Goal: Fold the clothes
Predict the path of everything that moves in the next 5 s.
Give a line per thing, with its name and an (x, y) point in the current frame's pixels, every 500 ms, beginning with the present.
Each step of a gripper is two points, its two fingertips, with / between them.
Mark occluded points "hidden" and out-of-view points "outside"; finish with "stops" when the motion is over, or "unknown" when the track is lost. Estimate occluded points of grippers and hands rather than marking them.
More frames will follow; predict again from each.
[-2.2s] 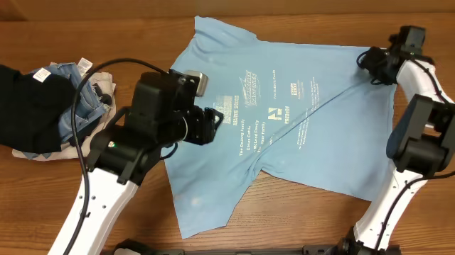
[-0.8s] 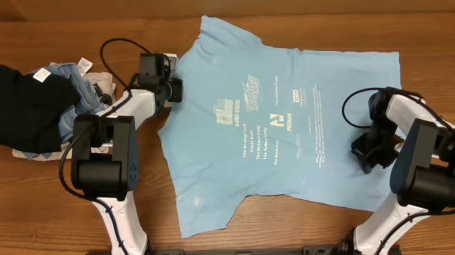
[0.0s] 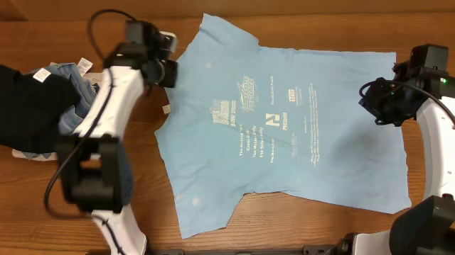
light blue t-shirt: (269, 127) (269, 127) (241, 118) (241, 118) (241, 118) (241, 118) (241, 118) (240, 127) stops
robot's left gripper: (172, 75)/(176, 76) (183, 89)/(183, 89) (145, 89)/(155, 88) (116, 57)/(140, 57) (118, 140)/(136, 137) (181, 196)/(182, 196) (180, 192)/(180, 192) (173, 232)/(173, 232) (168, 160)/(172, 158) (153, 173)/(161, 169) (160, 233)/(171, 220)
robot's right gripper: (358, 104)/(365, 109) (356, 104)/(364, 109) (355, 105)/(363, 110) (351, 100)/(365, 109) (356, 91)/(376, 104) (335, 93)/(335, 93) (319, 94)/(319, 94) (323, 95)/(323, 95) (319, 94)/(319, 94) (358, 96)/(371, 109) (356, 115)/(374, 132)

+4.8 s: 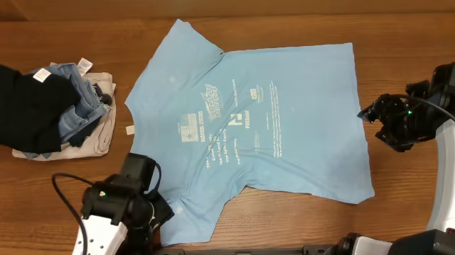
light blue t-shirt: (239, 127) (239, 127) (239, 127) (239, 126) (240, 125) (240, 125) (240, 125) (241, 116) (242, 103) stops
robot's left gripper: (153, 224)/(167, 212) (159, 233)/(171, 219) (163, 233)/(171, 224) (172, 217)/(172, 217) (169, 211)/(169, 211) (168, 211)/(169, 211) (169, 209)/(169, 209) (169, 181)/(169, 181) (152, 138)/(152, 137) (142, 125)/(158, 116) (150, 130)/(164, 126)
robot's right gripper: (356, 116)/(374, 134) (357, 114)/(375, 131) (353, 111)/(371, 127) (356, 113)/(376, 131) (342, 161)/(356, 177) (329, 181)/(343, 204) (337, 197)/(337, 197) (349, 175)/(349, 175) (344, 130)/(344, 130) (322, 102)/(342, 120) (346, 117)/(351, 123)

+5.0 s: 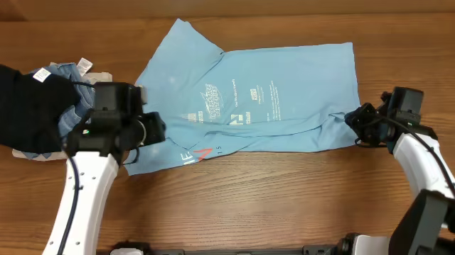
robot's left gripper: (150, 130)/(164, 126) (180, 150)/(193, 149) (183, 152)/(193, 152) (183, 152)/(193, 152) (183, 152)/(193, 152) (183, 151)/(193, 151) (183, 151)/(194, 151) (184, 151)/(194, 151) (177, 152)/(186, 151) (165, 131)/(183, 131) (180, 133)/(181, 133)
robot's right gripper: (346, 117)/(351, 123) (337, 109)/(351, 118) (333, 116)/(349, 126) (338, 107)/(340, 113) (346, 90)/(351, 94) (333, 105)/(346, 121) (341, 108)/(341, 108) (363, 91)/(372, 96) (349, 102)/(368, 114) (346, 101)/(364, 113) (345, 101)/(363, 113)

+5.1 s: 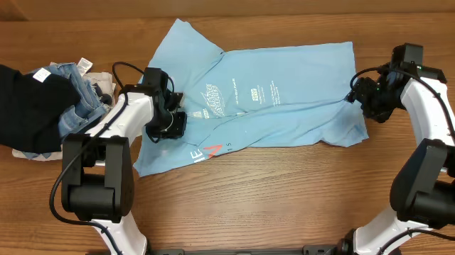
light blue t-shirt: (244, 99) (244, 99) (244, 99) (243, 99) (243, 98) (242, 97) (241, 95) (240, 94) (240, 94) (239, 95) (231, 100)
robot's left gripper: (180, 135)/(180, 135) (164, 91)/(176, 91) (171, 116)/(171, 116) (170, 114)/(170, 114) (160, 89)/(161, 90) (196, 116)/(196, 116) (187, 87)/(189, 88) (177, 117)/(184, 118) (162, 148)/(177, 146) (163, 158)/(163, 158) (140, 169)/(140, 169)
robot's right gripper: (345, 101)/(363, 113) (345, 101)/(363, 113) (345, 103)/(363, 115) (345, 102)/(363, 115) (345, 104)/(362, 116) (345, 103)/(363, 115) (345, 103)/(362, 115) (342, 119)/(360, 132) (343, 139)/(356, 152) (340, 137)/(353, 151) (336, 128)/(348, 142)

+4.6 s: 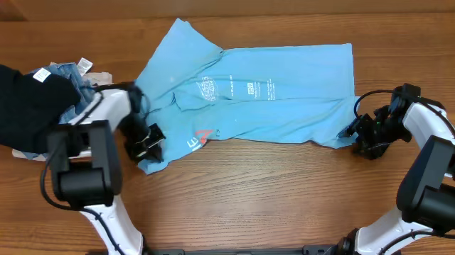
light blue t-shirt: (238, 96) (230, 101) (226, 103) (226, 103) (226, 103) (226, 103) (226, 103) (228, 105) (230, 108) (232, 108) (234, 109)
robot's left gripper: (161, 162)/(161, 161) (140, 169)/(140, 169) (140, 169)/(140, 169) (140, 169)/(140, 169) (140, 169)/(140, 169) (140, 169)/(140, 169) (140, 169)/(140, 169) (140, 169)/(140, 169) (136, 164)/(138, 162) stops
robot's right gripper: (340, 137)/(353, 151) (337, 129)/(346, 140) (341, 129)/(347, 137) (342, 126)/(351, 132) (342, 136)/(349, 141) (338, 137)/(341, 139) (353, 141)/(353, 141) (367, 145)/(375, 153) (354, 136)/(363, 145) (350, 145)/(350, 145) (362, 147)/(365, 150)

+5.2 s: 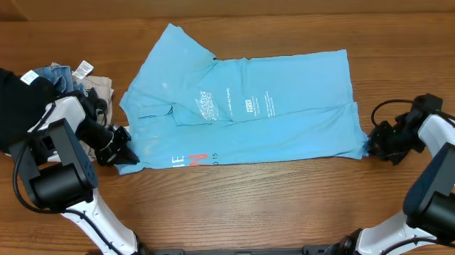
light blue t-shirt: (234, 109) (234, 109) (247, 111) (258, 115) stops
robot's left gripper: (137, 162)/(139, 161) (126, 109)/(132, 106) (154, 102)/(166, 102) (168, 112)/(169, 112) (193, 124)/(193, 124) (197, 115)/(197, 115) (200, 87)/(200, 87) (210, 130)/(210, 130) (210, 109)/(210, 109) (203, 100)/(204, 101) (181, 152)/(181, 152)
robot's right gripper: (366, 145)/(370, 150) (340, 108)/(344, 111) (349, 139)/(349, 140) (363, 125)/(368, 130) (362, 110)/(367, 115) (362, 110)/(367, 115) (362, 110)/(367, 115) (362, 110)/(367, 115) (362, 110)/(367, 115) (349, 106)/(356, 111) (314, 97)/(326, 102)

